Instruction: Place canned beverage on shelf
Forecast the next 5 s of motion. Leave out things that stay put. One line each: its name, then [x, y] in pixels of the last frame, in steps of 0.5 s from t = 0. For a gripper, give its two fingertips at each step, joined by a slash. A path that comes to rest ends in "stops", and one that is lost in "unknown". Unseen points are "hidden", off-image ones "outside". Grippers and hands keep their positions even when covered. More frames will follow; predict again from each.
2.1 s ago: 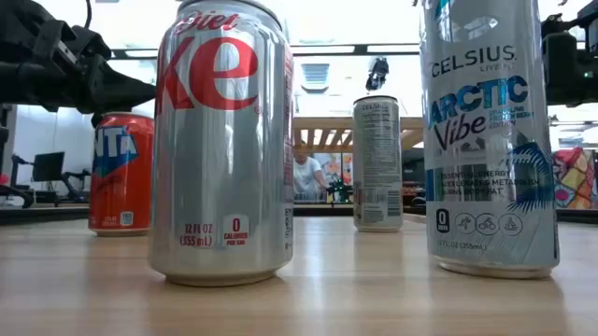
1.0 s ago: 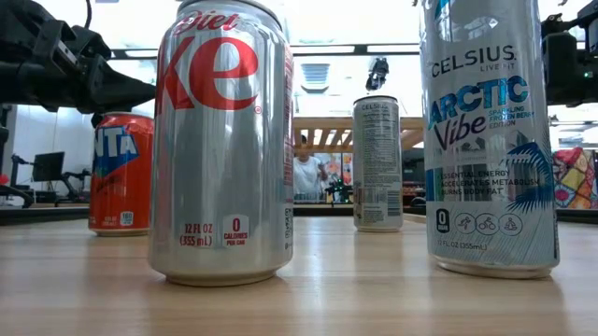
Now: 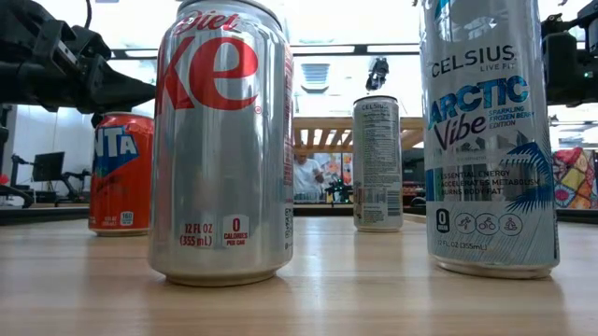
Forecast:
robot's left gripper: [157, 92]/[157, 92] [148, 24]/[148, 24] [142, 10]/[142, 10] [157, 21]/[157, 21] [187, 29]/[187, 29] [163, 35]/[163, 35] [141, 52]/[141, 52] [134, 60]/[134, 60] [127, 79]/[117, 66] [146, 111]/[120, 85] [156, 95]/[139, 72]
robot's right gripper: [456, 106]/[456, 106] [454, 87]/[454, 87] [457, 49]/[457, 49] [441, 36]/[441, 36] [400, 44]/[400, 44] [393, 58]/[393, 58] [390, 67]/[390, 67] stops

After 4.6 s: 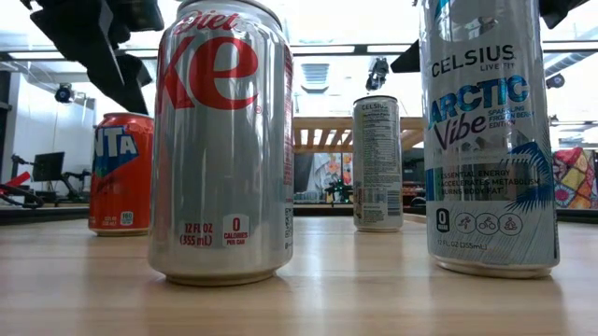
orange Fanta can: [123, 175] [123, 175] [123, 175] [123, 175] [123, 175] [123, 175] [123, 169] [122, 154] [178, 33] hidden hidden
robot's left gripper: [144, 115]/[120, 92] [157, 94]/[140, 69] [152, 100]/[129, 68] [148, 109]/[131, 81] [146, 125]/[127, 107] [147, 138]/[125, 127] [146, 144]/[129, 137] [147, 119]/[130, 108] [194, 15]/outside outside outside
robot's right gripper: [390, 68]/[390, 68] [390, 68]/[390, 68] [390, 68]/[390, 68] [390, 69]/[390, 69] [390, 69]/[390, 69] [390, 69]/[390, 69] [392, 72]/[392, 72] [392, 72]/[392, 72] [392, 72]/[392, 72] [389, 55]/[389, 55] [404, 66]/[404, 66]

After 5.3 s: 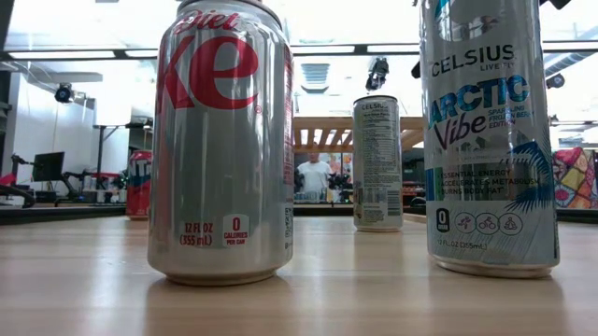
robot's left gripper: [238, 2]/outside [254, 34]/[256, 23] [264, 60]/[271, 50] [265, 66]/[273, 57] [270, 65]/[279, 56] [267, 69]/[275, 60] [267, 69]/[275, 60] [265, 72]/[274, 63] stops

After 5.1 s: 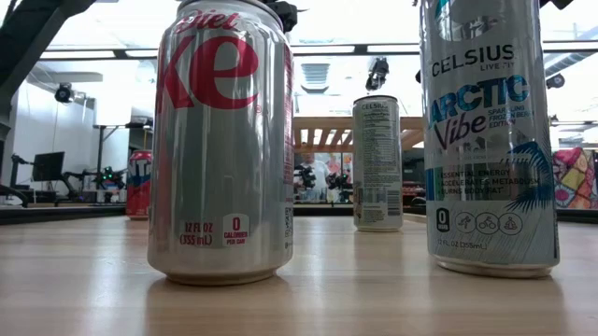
robot's left gripper: [264, 74]/[273, 65] [265, 74]/[274, 65] [265, 74]/[275, 65] [264, 71]/[275, 59] [254, 34]/[263, 21] outside outside [240, 15]/[239, 12] [241, 24]/[240, 23] [239, 35]/[238, 34] [252, 55]/[252, 55]
robot's right gripper: [416, 78]/[416, 78] [416, 78]/[416, 78] [416, 78]/[416, 78] [416, 78]/[416, 78] [407, 68]/[407, 68] [378, 62]/[378, 62] [349, 62]/[349, 62] [320, 54]/[320, 54] [317, 55]/[317, 55] [322, 47]/[322, 47] [321, 44]/[321, 44]

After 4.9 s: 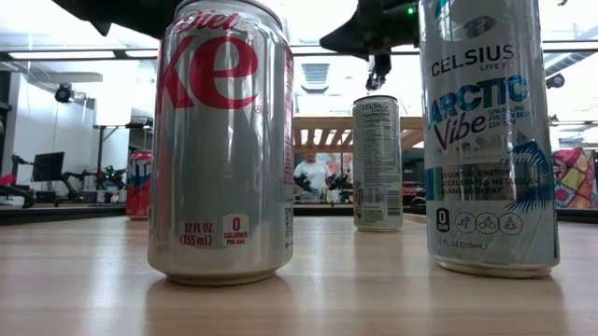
robot's left gripper: [251, 50]/[250, 49] [261, 67]/[261, 67] [271, 77]/[272, 77] [268, 81]/[269, 81] [266, 82]/[267, 82] [265, 87]/[266, 87] [270, 95]/[271, 95] [269, 96]/[270, 96] [257, 72]/[257, 72] [219, 19]/[219, 18] [188, 7]/[187, 5]
robot's right gripper: [321, 44]/[321, 44] [321, 45]/[321, 45] [322, 49]/[322, 49] [322, 49]/[322, 49] [322, 49]/[322, 49] [322, 49]/[322, 49] [322, 49]/[322, 49] [322, 49]/[322, 49] [321, 42]/[321, 43] [301, 30]/[301, 30] [257, 37]/[257, 37]

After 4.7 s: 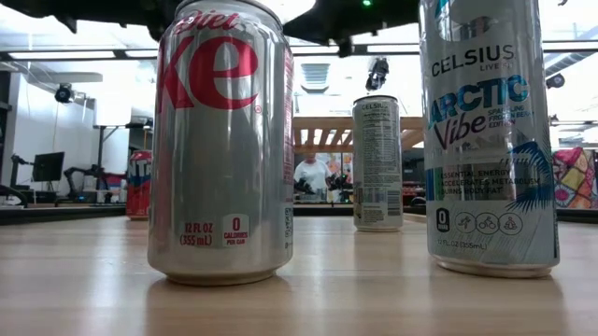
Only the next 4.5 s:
robot's left gripper: [205, 11]/[204, 9] [184, 12]/[183, 10] [187, 23]/[186, 22] [193, 29]/[192, 28] stops
robot's right gripper: [280, 31]/[280, 31] [253, 45]/[253, 45] [265, 63]/[265, 63] [276, 84]/[276, 84] [280, 89]/[280, 89] [282, 91]/[282, 91] [275, 90]/[275, 90] [280, 90]/[280, 90] [281, 100]/[281, 100] [279, 101]/[279, 101]

